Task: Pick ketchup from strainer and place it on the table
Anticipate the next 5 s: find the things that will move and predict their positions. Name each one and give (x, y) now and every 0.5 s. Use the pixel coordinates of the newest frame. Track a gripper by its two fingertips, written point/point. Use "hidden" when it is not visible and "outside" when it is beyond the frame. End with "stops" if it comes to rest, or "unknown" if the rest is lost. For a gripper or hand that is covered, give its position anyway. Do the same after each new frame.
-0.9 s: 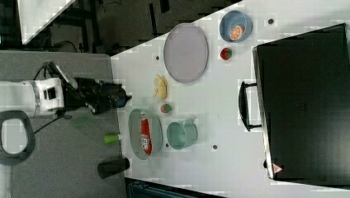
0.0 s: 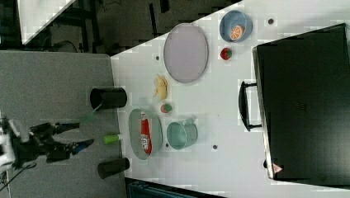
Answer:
red ketchup bottle: (146, 135) (146, 135) (146, 135) (146, 135) (146, 134) (145, 134) (135, 133) (132, 124) (143, 103) (168, 96) (207, 101)
black robot gripper: (94, 141)/(80, 125) (109, 141)/(99, 135) (119, 138)/(112, 138) (137, 138)/(131, 138) (148, 139)/(142, 139) (149, 141)/(142, 140) (140, 142)/(132, 140) (138, 135)/(130, 131) (151, 116)/(142, 112) (176, 110)/(166, 105) (212, 116)/(203, 111)

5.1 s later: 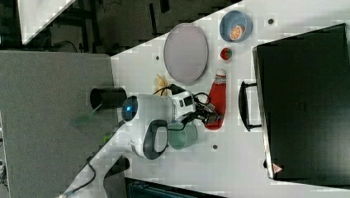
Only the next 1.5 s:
black robot gripper: (221, 117)/(212, 112) (199, 113)/(188, 106) (178, 109)/(163, 100) (159, 106)/(142, 95)

